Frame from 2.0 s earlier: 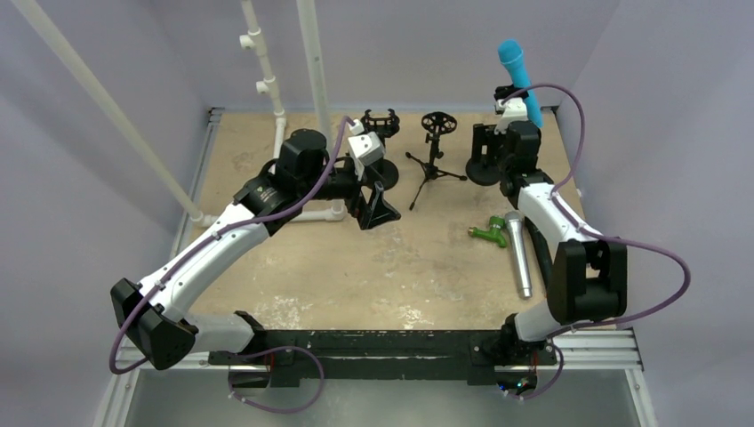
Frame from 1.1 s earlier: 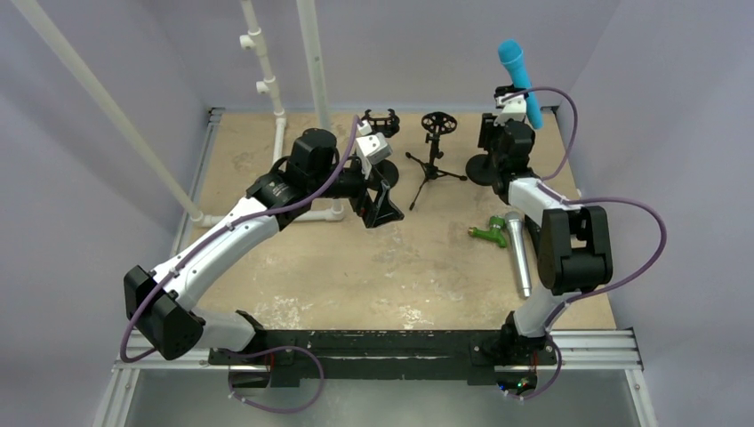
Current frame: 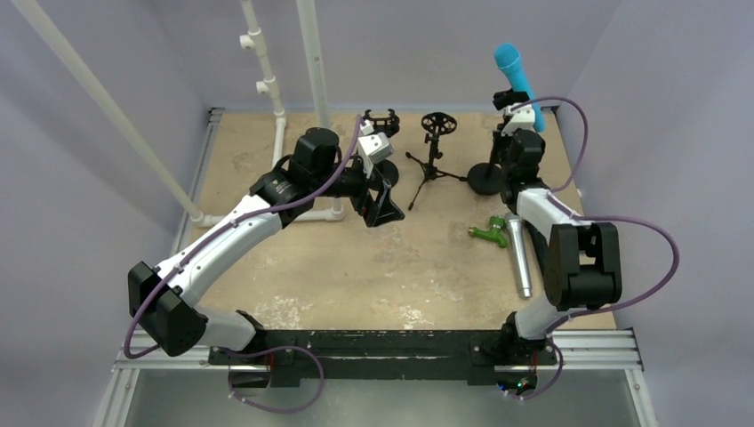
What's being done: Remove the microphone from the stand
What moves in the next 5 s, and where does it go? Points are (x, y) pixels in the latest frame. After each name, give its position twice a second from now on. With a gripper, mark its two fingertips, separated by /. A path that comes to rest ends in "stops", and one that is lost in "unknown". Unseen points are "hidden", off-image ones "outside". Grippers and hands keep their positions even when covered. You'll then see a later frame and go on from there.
blue microphone: (518, 85) (527, 74) (494, 92) (435, 126) (404, 162) (411, 181) stops
black round-base microphone stand with clip: (495, 146) (497, 143) (473, 173) (436, 208) (412, 233) stops
robot's left gripper: (390, 188)/(404, 215) (387, 184)/(401, 213) (382, 178)/(397, 208) (373, 191)/(386, 220) (361, 202)/(370, 232) (356, 203)/(366, 233) (357, 195)/(369, 225) (359, 191)/(373, 219) (381, 197)/(395, 226) (388, 189)/(408, 217) (388, 195)/(407, 224)
robot's right gripper: (496, 137)/(497, 137) (498, 132)/(499, 132) (469, 163)/(470, 163) (429, 199)/(430, 198) (404, 223)/(404, 222) (403, 227)/(405, 223) (411, 240)/(417, 225) (431, 233)/(440, 219) (440, 202)/(451, 187) (428, 206)/(434, 194) (422, 204)/(426, 196)

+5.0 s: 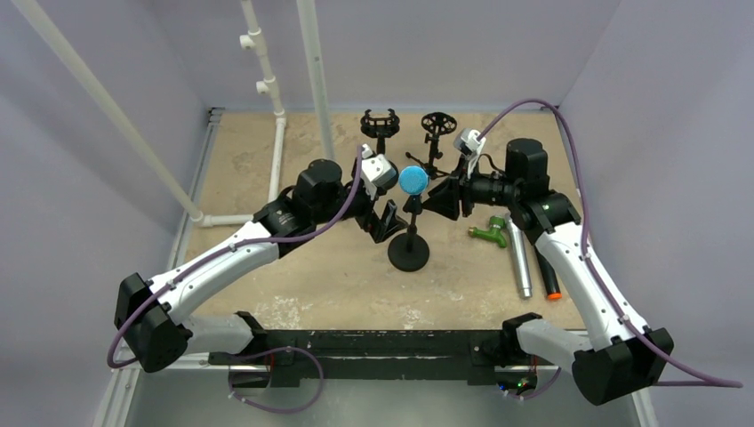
blue microphone: (413, 180) (413, 180) (413, 180) (413, 180) (415, 179) (416, 179) (420, 166) (423, 161) (435, 137) stops
black round-base microphone stand with clip: (409, 236) (409, 236) (409, 236) (409, 236) (409, 236) (409, 236) (412, 230) (417, 231) (419, 221) stops
robot's left gripper: (389, 195)/(408, 224) (389, 196)/(410, 225) (379, 195)/(399, 225) (363, 185)/(385, 213) (361, 185)/(383, 213) (361, 186)/(383, 213) (362, 187)/(383, 214) (368, 187)/(389, 215) (399, 166)/(420, 194) (413, 160)/(439, 182) (425, 172)/(439, 183)
robot's right gripper: (422, 204)/(426, 195) (420, 209)/(423, 202) (434, 199)/(444, 180) (430, 193)/(442, 167) (418, 188)/(426, 162) (413, 193)/(419, 169) (414, 183)/(417, 172) (423, 185)/(428, 176) (436, 175)/(443, 168) stops

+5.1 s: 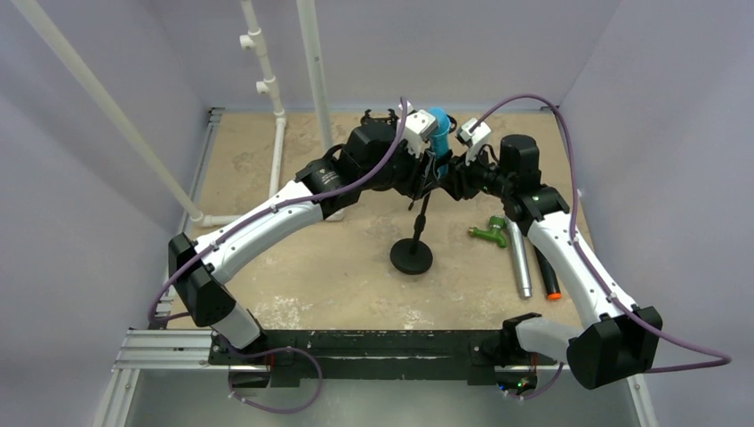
blue microphone: (439, 140) (439, 141) (436, 146) (430, 155) (424, 174) (428, 190) (430, 192) (430, 190) (441, 186) (462, 183) (508, 206)
black round-base microphone stand with clip: (419, 219) (424, 220) (420, 221) (415, 226) (403, 238) (403, 249) (403, 249) (405, 250) (398, 245) (390, 238) (390, 238)
robot's left gripper: (426, 173)/(438, 183) (428, 175)/(437, 183) (424, 179)/(433, 188) (417, 184)/(425, 194) (408, 200)/(413, 213) (412, 214)/(414, 227) (414, 215)/(415, 227) (413, 213)/(415, 225) (405, 210)/(406, 223) (391, 207)/(394, 219) (389, 207)/(392, 219)
robot's right gripper: (438, 180)/(445, 174) (440, 182)/(447, 176) (439, 186)/(445, 180) (434, 197)/(448, 177) (432, 198)/(441, 171) (422, 200)/(423, 176) (414, 201)/(414, 187) (414, 195)/(414, 185) (421, 191)/(423, 181) (447, 180)/(453, 171) (494, 199)/(503, 195)

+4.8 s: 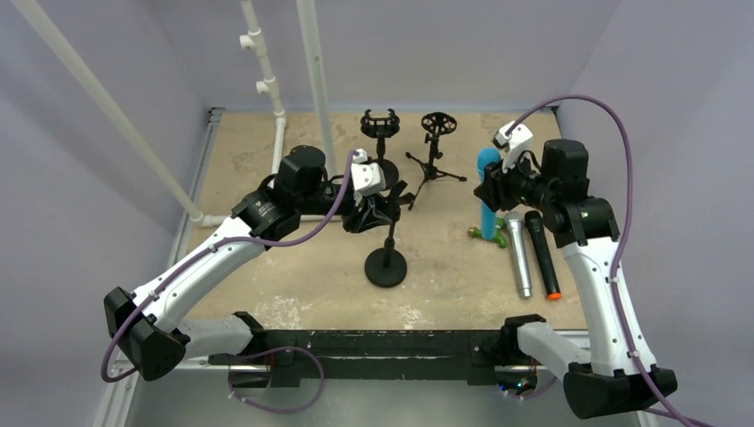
blue microphone: (489, 192) (539, 229) (572, 239) (568, 253) (565, 261) (565, 266) stops
robot's right gripper: (477, 188)/(486, 182) (529, 217)/(539, 214) (564, 238)/(574, 237) (560, 247)/(569, 246) (552, 260)/(561, 259) (552, 261)/(561, 260) (549, 260)/(565, 259) (559, 240)/(578, 238) (519, 208)/(536, 199) (435, 219)/(440, 198) (396, 238)/(395, 218)

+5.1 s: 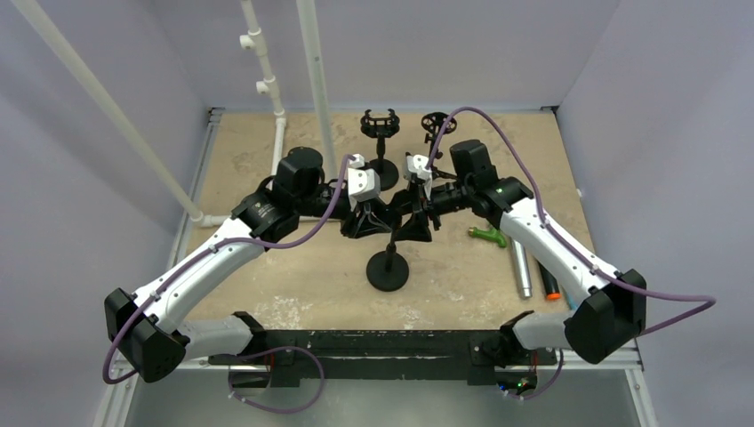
black round-base microphone stand with clip: (390, 244) (390, 244) (391, 245) (388, 248) (394, 260) (397, 250) (396, 212) (395, 201) (395, 190) (396, 179) (397, 172)
robot's left gripper: (391, 216)/(392, 229) (390, 213)/(392, 229) (386, 215)/(388, 239) (383, 215)/(387, 244) (380, 210)/(385, 242) (365, 195)/(376, 228) (374, 203)/(383, 228) (396, 192)/(399, 211) (397, 198)/(401, 218) (401, 208)/(403, 224) (406, 220)/(406, 222)
robot's right gripper: (393, 237)/(391, 218) (389, 239)/(388, 230) (387, 236)/(387, 230) (386, 241)/(384, 227) (381, 237)/(380, 235) (386, 227)/(386, 227) (386, 193)/(386, 193) (384, 183)/(384, 183) (392, 167)/(392, 166) (399, 148)/(399, 148) (401, 147)/(401, 147)

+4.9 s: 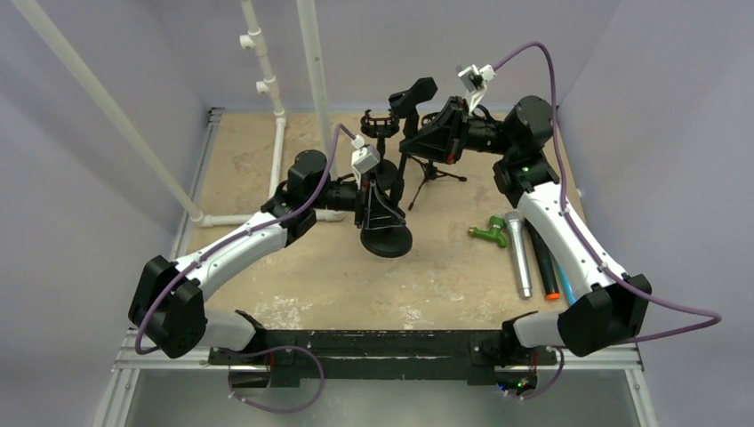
black round-base microphone stand with clip: (397, 171) (396, 175) (397, 158) (399, 165) (403, 167) (407, 175) (406, 170) (407, 165) (408, 169) (408, 177) (409, 182)
robot's left gripper: (405, 218)/(406, 222) (403, 224)/(403, 226) (404, 207)/(405, 209) (404, 213)/(405, 215) (407, 217)/(408, 219) (411, 233)/(410, 235) (409, 208)/(410, 210) (407, 208)/(409, 211) (405, 208)/(407, 210) (415, 228)/(415, 231) (410, 225)/(410, 228)
robot's right gripper: (401, 147)/(401, 147) (405, 154)/(410, 142) (395, 181)/(401, 172) (391, 179)/(393, 177) (394, 182)/(395, 179) (403, 204)/(400, 194) (405, 182)/(409, 165) (402, 175)/(408, 166) (400, 177)/(401, 177) (407, 196)/(407, 192) (411, 194)/(410, 174)

